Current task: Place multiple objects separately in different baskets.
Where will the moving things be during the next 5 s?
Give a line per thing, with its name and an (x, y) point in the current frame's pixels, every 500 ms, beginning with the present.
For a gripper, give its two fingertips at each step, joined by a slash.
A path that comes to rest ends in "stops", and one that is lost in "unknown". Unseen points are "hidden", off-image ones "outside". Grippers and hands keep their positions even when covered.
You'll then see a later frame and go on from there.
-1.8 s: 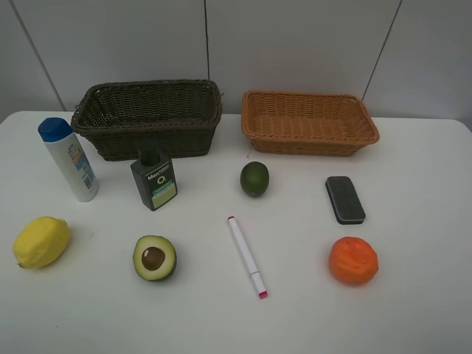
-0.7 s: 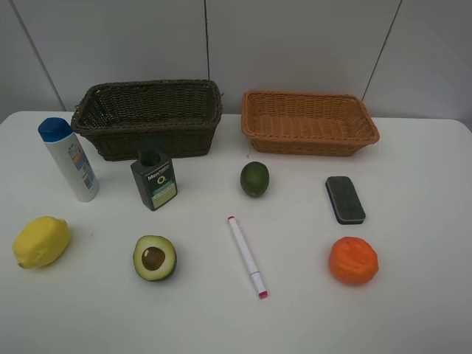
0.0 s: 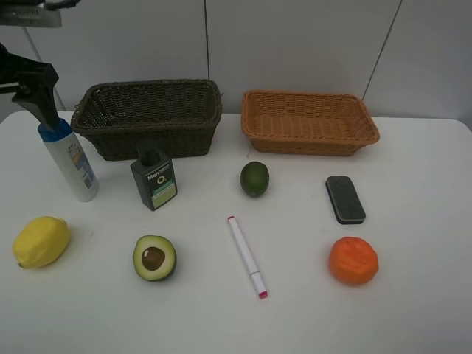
white bottle with blue cap: (69, 159) (69, 159) (62, 155) (61, 79) (103, 83) (121, 99) (117, 100) (117, 100) hidden hidden hidden
dark bottle with green label: (153, 178) (153, 178) (153, 178) (153, 178) (153, 178) (153, 178) (153, 178) (153, 178) (153, 178) (153, 178) (155, 153)
left gripper: (1, 127)/(56, 129) (36, 157)/(85, 160) (40, 156)/(72, 158) (40, 76)/(67, 76) (90, 84)/(111, 83) (86, 91)/(127, 88) (83, 45)/(129, 40) (94, 106)/(138, 120) (115, 145)/(152, 160) (136, 176)/(167, 184) (140, 148)/(167, 156)

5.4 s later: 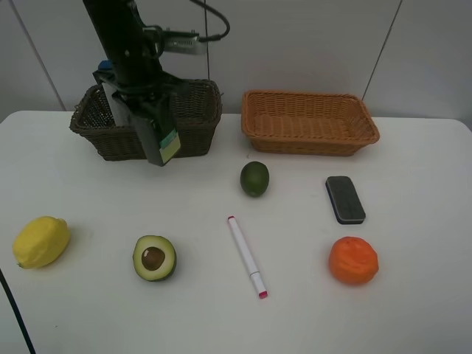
dark bottle with green label: (156, 133) (163, 118) (170, 103) stops
left gripper: (142, 122)/(165, 131) (139, 103)/(170, 109) (136, 83)/(175, 87) (77, 125)/(124, 131) (0, 184)/(55, 192) outside outside (0, 237)/(55, 240) (7, 241)/(63, 244) (16, 247)/(72, 249) (15, 245)/(67, 249)

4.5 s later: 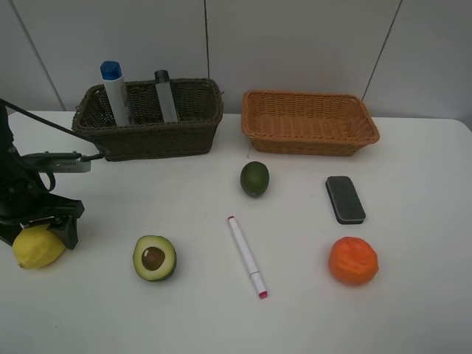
yellow lemon: (41, 243) (39, 241) (38, 223) (142, 128) (253, 59) (286, 95) (288, 118) (281, 126) stops
left gripper: (16, 247)/(72, 249) (15, 245)/(67, 249) (14, 228)/(65, 232) (121, 133)/(166, 131) (238, 58)/(271, 53) (273, 76)/(296, 74) (256, 87)/(290, 89) (199, 119)/(243, 137) (154, 184)/(166, 227) (149, 223)/(134, 274) (162, 230)/(145, 277)

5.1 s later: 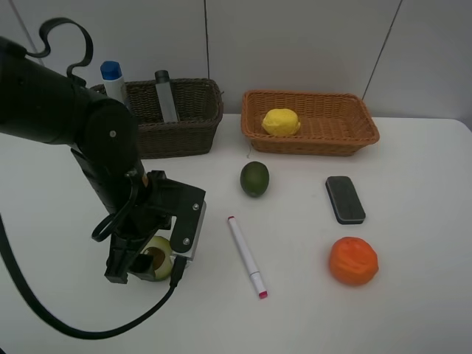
avocado half with pit: (155, 258) (157, 267) (162, 254) (195, 193) (228, 132) (259, 85) (278, 98) (297, 110) (305, 116) stops
left gripper: (164, 232)/(148, 279) (167, 246)/(150, 289) (167, 241)/(150, 290) (198, 181)/(195, 218) (230, 122)/(240, 147) (256, 73)/(278, 89) (258, 67)/(289, 82) (261, 61)/(299, 75) (218, 65)/(262, 82) (81, 95)/(133, 107) outside

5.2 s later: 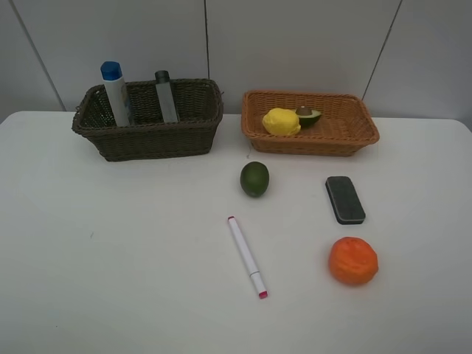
black and blue eraser: (345, 200) (345, 200) (345, 200) (345, 200) (345, 200) (345, 200) (345, 200) (345, 200) (346, 200) (332, 181) (254, 74)
right gripper: outside outside outside outside outside outside outside (323, 195)/(370, 191) (320, 204)/(362, 199) (316, 182)/(343, 179) (239, 69)/(267, 69)

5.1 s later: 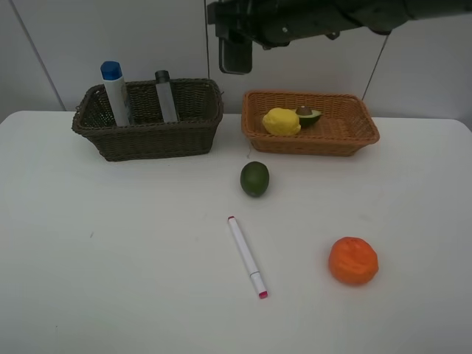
black and blue eraser: (235, 49) (177, 77) (193, 115) stops
whole dark green fruit: (254, 179) (254, 179) (254, 179) (254, 179) (254, 179) (254, 179) (254, 179) (257, 154) (283, 120) (337, 120) (333, 116)
right gripper: (221, 41)/(249, 43) (161, 73)/(188, 73) (155, 81)/(193, 74) (198, 101)/(245, 94) (216, 135)/(265, 129) (227, 171)/(276, 167) (227, 189)/(274, 185) (238, 167)/(273, 161) (265, 131)/(297, 126) (320, 129)/(351, 126) (312, 134)/(355, 129)

